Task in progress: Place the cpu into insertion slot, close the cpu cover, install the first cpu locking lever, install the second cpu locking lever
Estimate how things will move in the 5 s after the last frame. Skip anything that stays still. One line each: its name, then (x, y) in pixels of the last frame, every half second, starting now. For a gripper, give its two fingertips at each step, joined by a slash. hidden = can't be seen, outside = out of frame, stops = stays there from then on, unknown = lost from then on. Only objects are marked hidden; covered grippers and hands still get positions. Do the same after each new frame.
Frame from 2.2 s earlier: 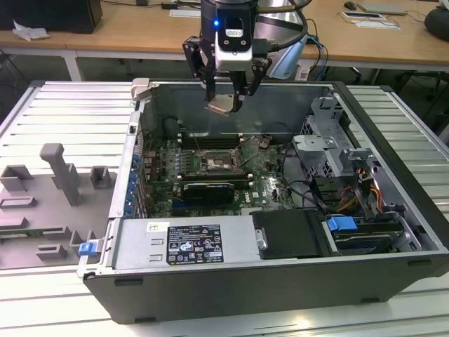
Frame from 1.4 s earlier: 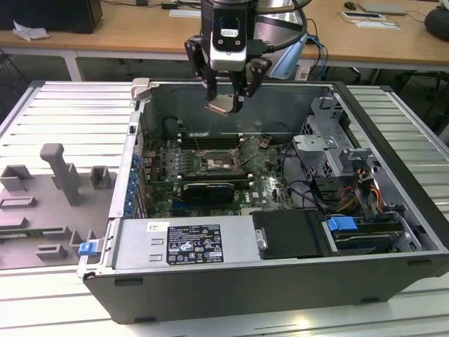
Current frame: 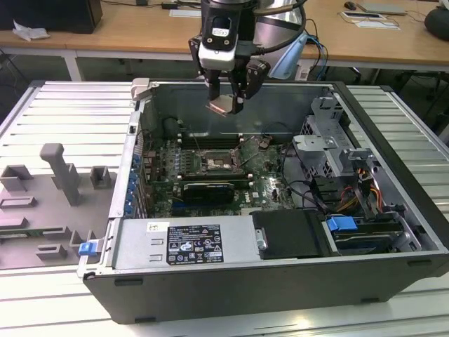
gripper: (235, 113)/(216, 102) (236, 114)/(217, 102) (235, 114)/(218, 102) (235, 115)/(219, 102) (235, 115)/(220, 102) (235, 116)/(221, 102) (235, 117)/(222, 103) (234, 117)/(223, 103) stops

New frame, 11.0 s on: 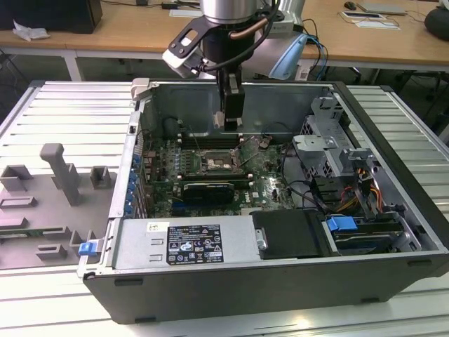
silver square CPU: (228, 120) (228, 121) (227, 122) (227, 123) (227, 124) (227, 124) (227, 125) (227, 127) (226, 130) (225, 135) (224, 138)
gripper: (230, 131)/(227, 115) (230, 131)/(227, 116) (230, 132)/(227, 117) (230, 133)/(227, 118) (230, 134)/(226, 119) (230, 135)/(226, 119) (230, 135)/(226, 120) (229, 137)/(226, 121) (229, 140)/(226, 125) (228, 146)/(225, 130) (227, 149)/(224, 133)

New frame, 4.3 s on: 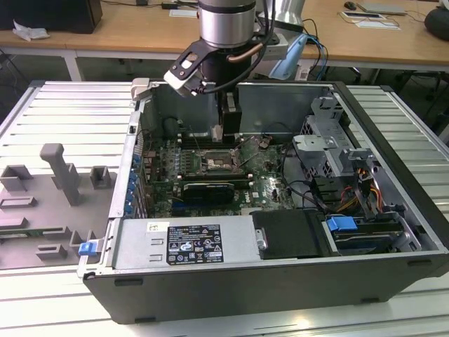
silver square CPU: (225, 133) (225, 137) (224, 140) (224, 142) (224, 145) (223, 149) (222, 152) (222, 154) (221, 156) stops
gripper: (228, 144)/(225, 128) (228, 148)/(224, 132) (227, 151)/(224, 135) (227, 152)/(224, 137) (226, 155)/(223, 140) (225, 159)/(222, 143) (225, 161)/(222, 146) (224, 164)/(221, 149) stops

